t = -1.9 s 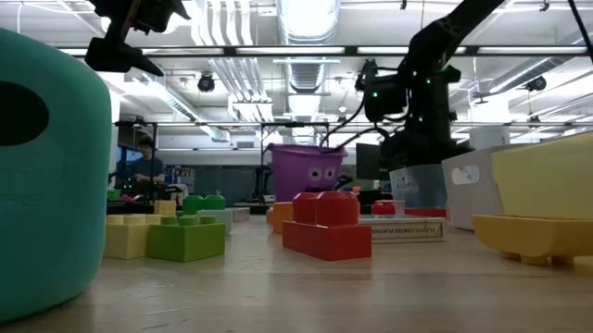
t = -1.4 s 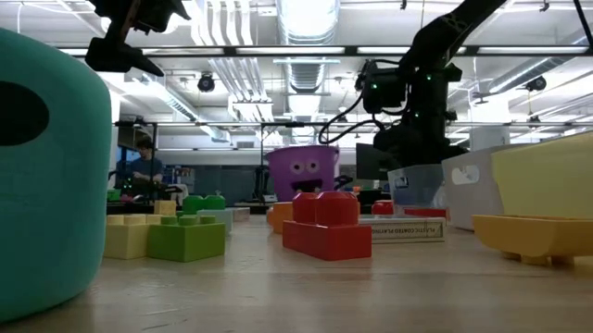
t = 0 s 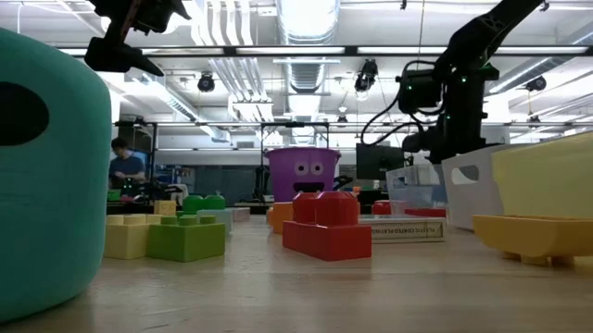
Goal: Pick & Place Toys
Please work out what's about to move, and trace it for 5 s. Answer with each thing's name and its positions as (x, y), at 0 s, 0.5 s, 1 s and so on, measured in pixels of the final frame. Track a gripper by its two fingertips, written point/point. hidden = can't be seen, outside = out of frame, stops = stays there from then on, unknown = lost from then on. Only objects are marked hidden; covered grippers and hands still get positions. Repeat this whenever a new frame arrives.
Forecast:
orange foam die: hidden hidden hidden hidden hidden hidden hidden hidden hidden (73, 180) (98, 155)
robot's left gripper: (162, 76)/(189, 24) (162, 76)/(189, 24) (162, 76)/(189, 24) (157, 78)/(187, 28) (89, 105)/(120, 58) (35, 129)/(52, 93) (19, 163)/(41, 121) (20, 187)/(44, 128) (16, 217)/(36, 145) (20, 204)/(39, 163) (54, 155)/(62, 132)
robot's right gripper: (449, 199)/(461, 199) (458, 212)/(469, 212) (453, 211)/(473, 211) (443, 195)/(473, 198) (431, 150)/(460, 161) (429, 144)/(456, 157) (429, 141)/(455, 155) (429, 141)/(455, 155) (428, 139)/(454, 155) (428, 139)/(454, 154) (409, 119)/(429, 143)

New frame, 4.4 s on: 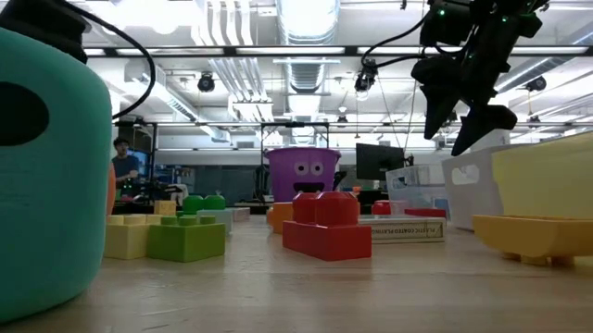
orange foam die: (69, 185) (93, 160) (129, 120) (154, 95) (180, 69) (198, 61) (203, 56) (198, 54) (204, 45) (194, 22) (220, 14)
robot's left gripper: (19, 211)/(40, 157) (38, 172)/(48, 147) (111, 106)/(116, 88) (141, 87)/(143, 77) (148, 64)/(149, 57) (166, 66)/(167, 63) (175, 58)/(175, 57) (177, 60)/(177, 60) (186, 52)/(186, 50) (191, 71)/(196, 22) (185, 79)/(193, 14)
robot's right gripper: (428, 139)/(454, 154) (423, 134)/(448, 152) (365, 22)/(366, 66) (339, 31)/(343, 74) (275, 27)/(276, 70) (247, 20)/(246, 65) (227, 18)/(226, 65) (219, 40)/(218, 64) (229, 26)/(227, 47) (231, 5)/(228, 25) outside/(253, 17)

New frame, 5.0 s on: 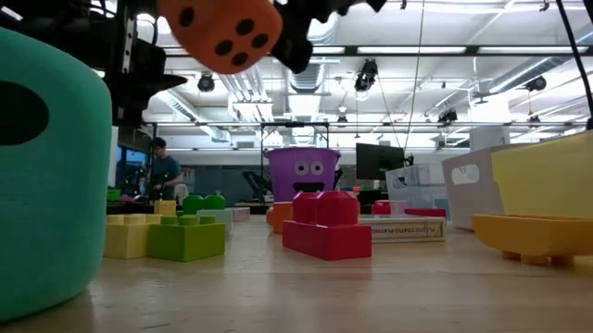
orange foam die: (220, 14) (307, 22) (397, 46) (471, 75) (515, 96) (538, 113) (558, 134) hidden hidden hidden hidden
robot's left gripper: (185, 79)/(193, 14) (183, 87)/(192, 23) (182, 89)/(192, 25) (180, 91)/(191, 27) (178, 92)/(189, 27) (175, 99)/(188, 34) stops
robot's right gripper: outside/(253, 17) (332, 2)/(330, 19) (416, 26)/(415, 41) (489, 52)/(489, 64) (526, 67)/(524, 76) (549, 78)/(546, 84) (580, 104)/(574, 106) (591, 127)/(584, 126) outside/(591, 140) outside outside

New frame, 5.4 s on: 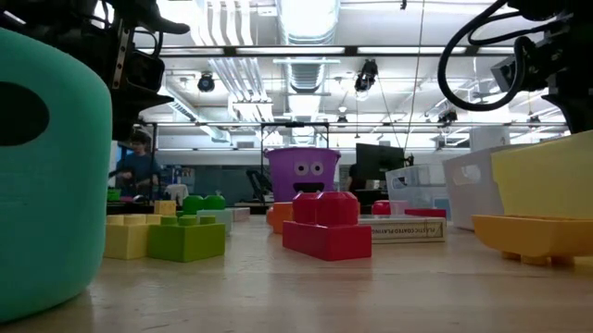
robot's left gripper: (171, 98)/(184, 32) (171, 98)/(184, 31) (165, 95)/(179, 27) (165, 95)/(178, 26) (156, 100)/(174, 32) (136, 103)/(147, 37) (69, 116)/(48, 49) (55, 107)/(25, 34) stops
robot's right gripper: outside outside outside outside/(581, 107) (442, 58)/(426, 77) (388, 129)/(367, 140) (381, 184)/(365, 187) (384, 197)/(366, 197) (382, 197)/(366, 197) (390, 176)/(370, 189) (388, 164)/(366, 187)

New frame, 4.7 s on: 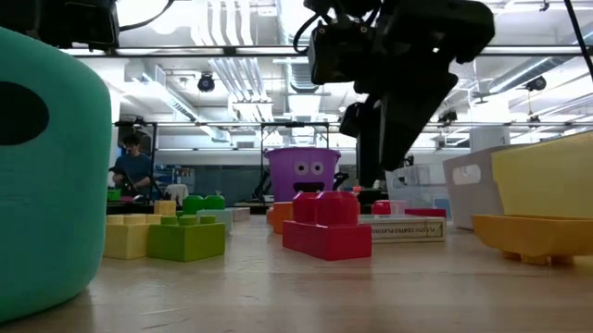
playing card box: (397, 228) (397, 228) (397, 228) (397, 228) (395, 212) (390, 170) (385, 129) (448, 50) (574, 23) hidden hidden
robot's left gripper: (54, 106)/(24, 33) (53, 106)/(22, 32) (52, 107)/(22, 34) (52, 107)/(22, 34) (51, 108)/(20, 34) (51, 108)/(20, 34) (52, 107)/(20, 33) (53, 107)/(18, 33) (69, 114)/(53, 49) (93, 112)/(100, 53) (94, 113)/(103, 54)
robot's right gripper: (387, 169)/(368, 185) (388, 152)/(363, 184) (376, 172)/(354, 182) (389, 218)/(362, 212) (411, 241)/(382, 230) (417, 234)/(396, 225) (405, 129)/(397, 148) (485, 32)/(460, 88) outside outside outside

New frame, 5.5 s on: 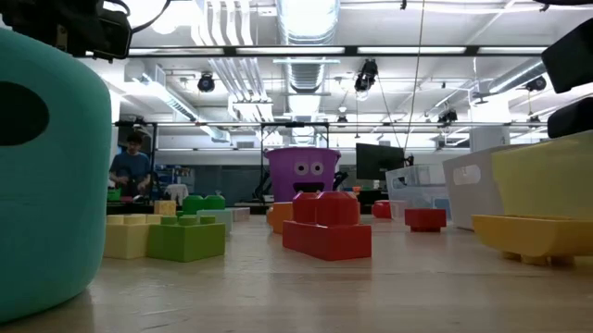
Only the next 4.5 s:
robot's left gripper: (93, 113)/(103, 54) (93, 113)/(103, 54) (88, 117)/(111, 61) (120, 127)/(147, 89) (174, 144)/(181, 127) (194, 183)/(175, 182) (205, 205)/(175, 206) (202, 209)/(194, 210) (199, 200)/(194, 199) (262, 32)/(263, 13)

